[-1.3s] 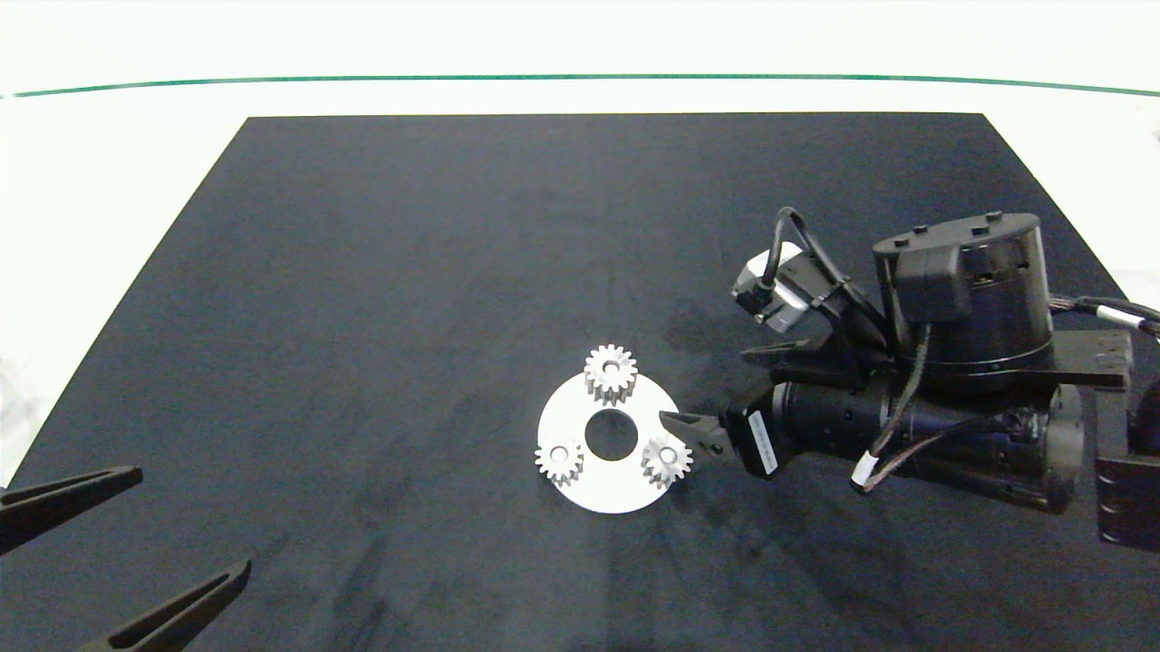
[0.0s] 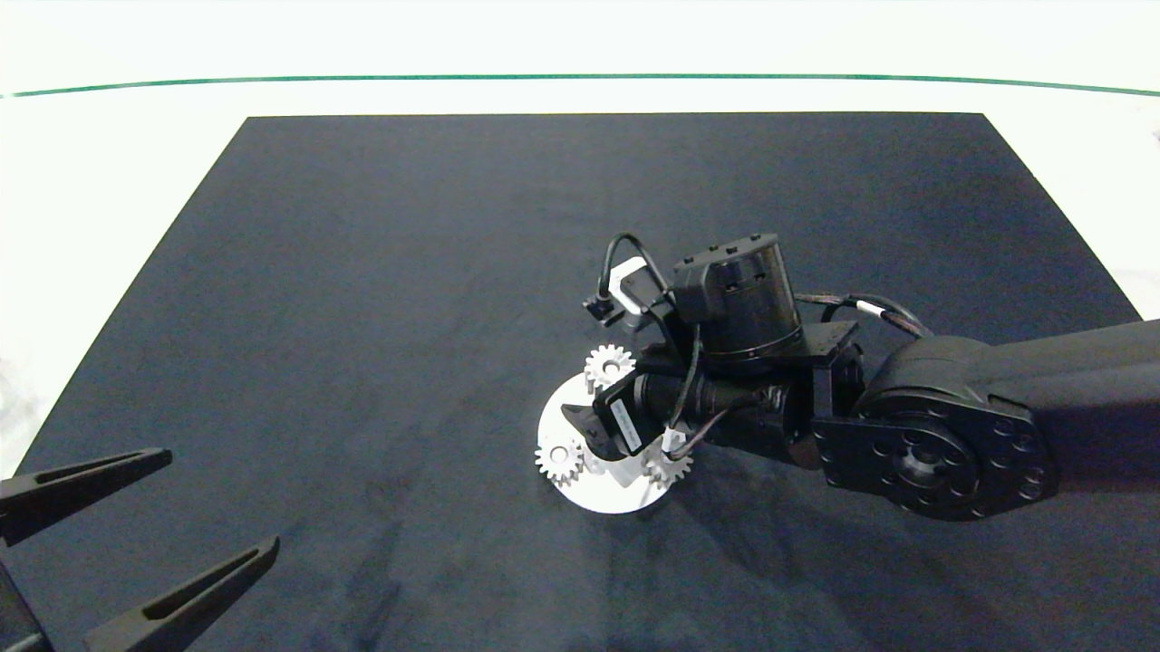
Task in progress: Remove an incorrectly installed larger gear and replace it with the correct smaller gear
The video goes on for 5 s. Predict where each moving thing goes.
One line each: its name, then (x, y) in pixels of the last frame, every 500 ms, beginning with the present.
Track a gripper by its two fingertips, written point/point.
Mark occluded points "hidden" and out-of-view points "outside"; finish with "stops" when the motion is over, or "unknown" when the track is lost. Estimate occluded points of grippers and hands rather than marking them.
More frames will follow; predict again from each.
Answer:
robot's right gripper: (567, 401)/(642, 348) (564, 400)/(639, 348) (567, 397)/(639, 347) (575, 395)/(634, 353) (582, 391)/(630, 357) (588, 386)/(624, 361) (594, 383)/(619, 366) (598, 379)/(619, 363) (601, 375)/(622, 359) (603, 378)/(624, 362) (575, 399)/(648, 342)

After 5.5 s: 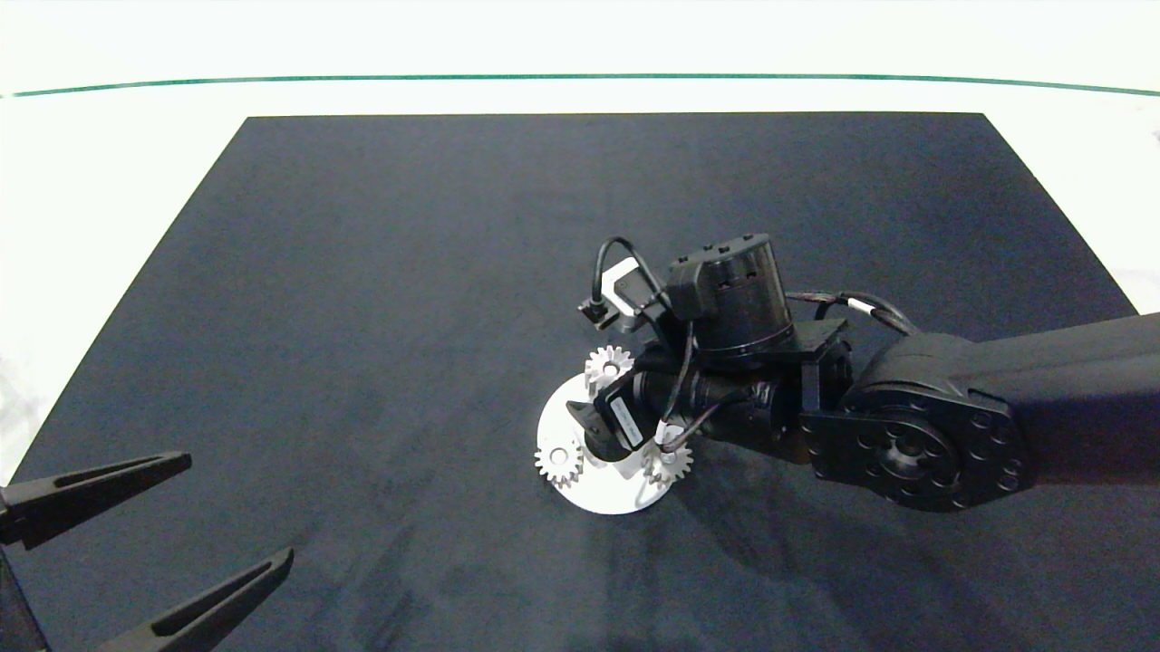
larger silver gear: (611, 373) (611, 373) (611, 373) (611, 373) (611, 374) (611, 375) (611, 377) (613, 377) (611, 371) (617, 355) (677, 323)
robot's right gripper: (571, 397)/(644, 341) (567, 385)/(633, 338) (573, 385)/(627, 346) (579, 382)/(622, 351) (587, 379)/(618, 356) (593, 378)/(614, 363) (595, 382)/(616, 366) (596, 379)/(616, 362) (594, 371)/(615, 354) (597, 360)/(618, 343) (651, 327)/(673, 311)

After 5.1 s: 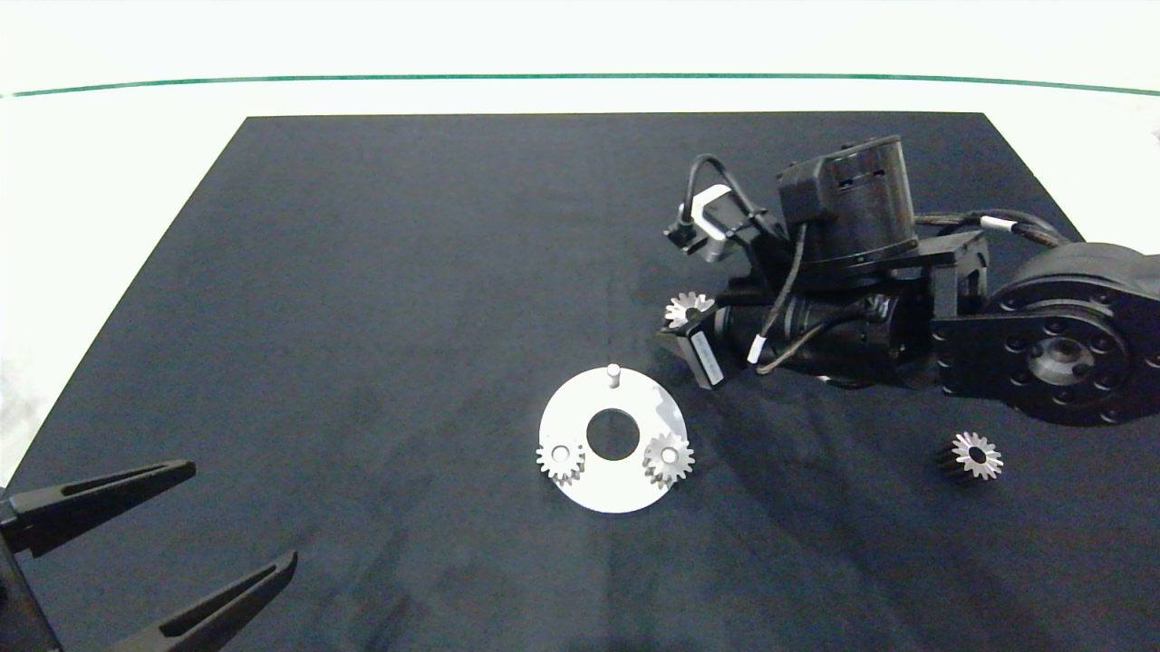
larger silver gear: (687, 319) (789, 309) (814, 321) (818, 332) stops
robot's right gripper: (669, 322)/(691, 307) (775, 307)/(798, 298) (799, 319)/(822, 311) (773, 341)/(851, 314) (790, 357)/(871, 325) (886, 419)/(980, 385) (925, 458)/(1023, 427) (939, 458)/(1037, 434) (943, 461)/(1029, 440) (943, 457)/(1015, 444) (947, 452)/(1002, 444)

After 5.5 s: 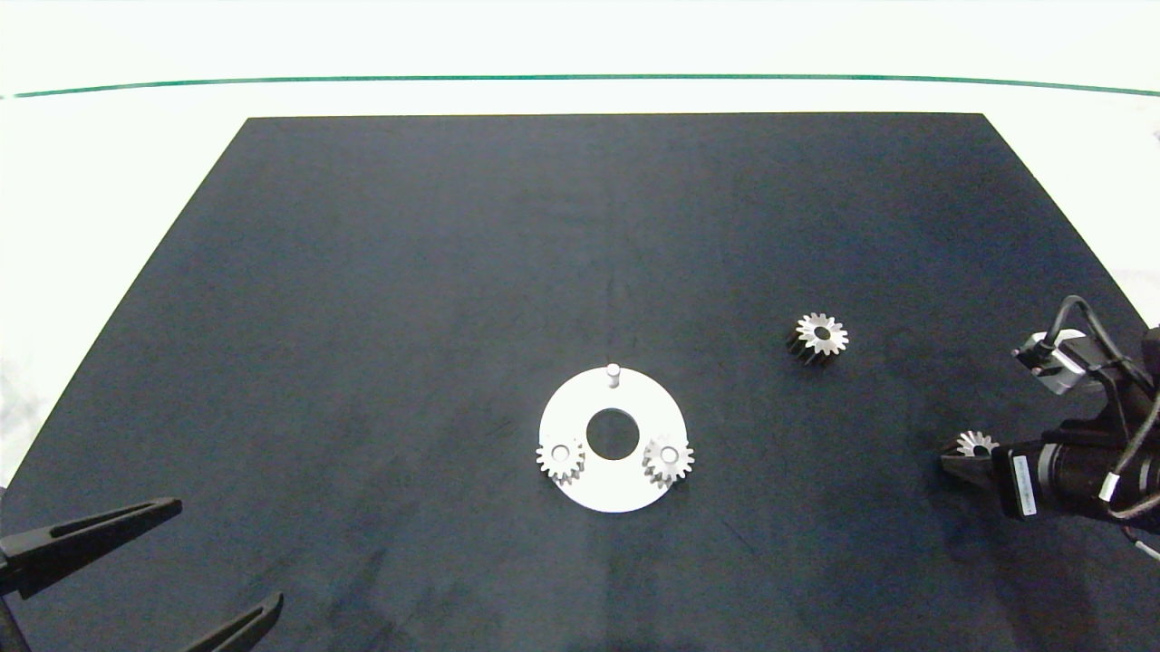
smaller silver gear: (973, 453) (974, 453) (975, 451) (971, 442) (958, 422) (901, 384) (806, 368) (729, 355) (681, 351) (654, 363) (639, 360)
robot's right gripper: (952, 453)/(995, 446) (959, 451)/(986, 447) (965, 452)/(981, 450) (970, 437)/(985, 434) (948, 422)/(963, 416) (881, 394)/(894, 386) (793, 371)/(806, 362) (712, 358)/(725, 349) (669, 354)/(682, 345) (641, 363)/(654, 354) (629, 358)/(642, 349)

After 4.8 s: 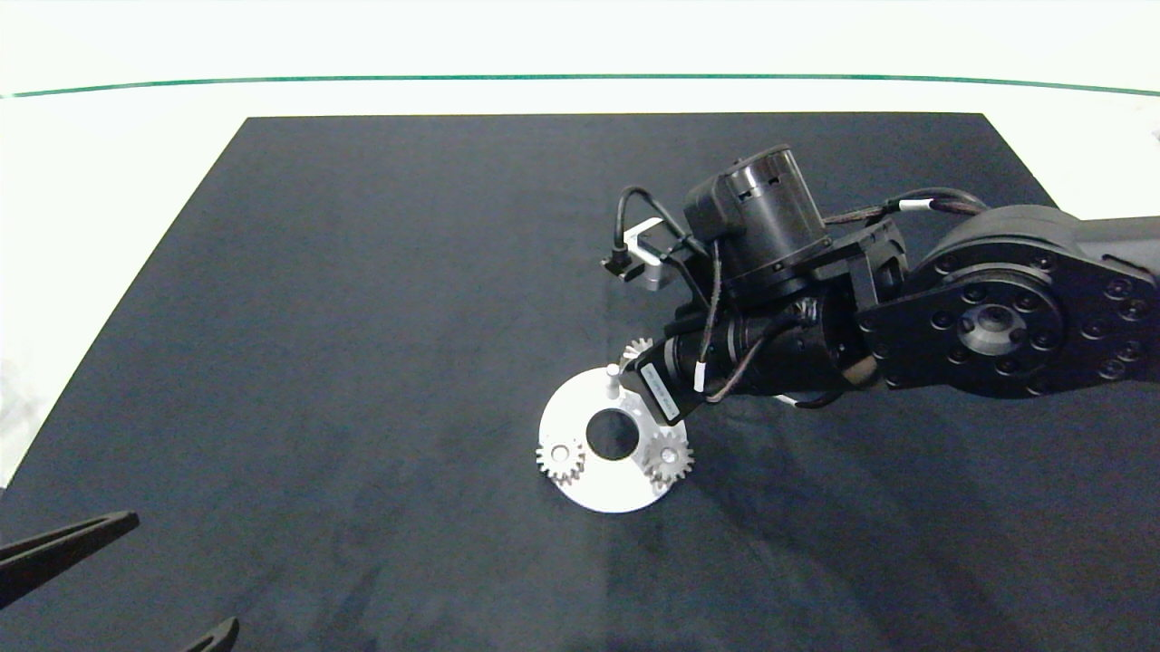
smaller silver gear: (643, 362) (631, 357) (621, 362) (618, 364) (616, 361) stops
robot's right gripper: (632, 363)/(644, 353) (620, 356)/(633, 346) (608, 363)/(621, 353) (610, 365)/(622, 355) (611, 370)/(624, 361) (603, 355)/(616, 346) (603, 357)/(616, 348) (590, 367)/(630, 338) (572, 379)/(648, 326) (576, 370)/(654, 315) (635, 364)/(716, 306)

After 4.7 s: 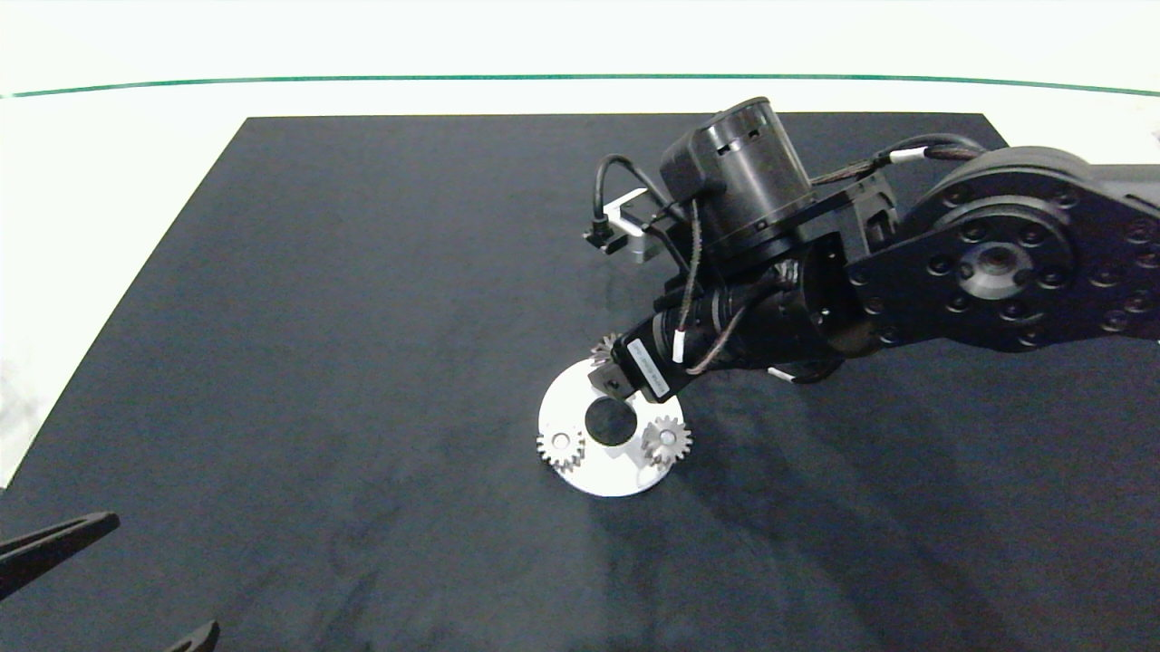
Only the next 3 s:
robot's right gripper: (595, 368)/(675, 310) (649, 341)/(731, 289) (622, 333)/(703, 285) (609, 334)/(688, 287) (603, 343)/(682, 295) (613, 354)/(695, 306) (703, 345)/(808, 309)

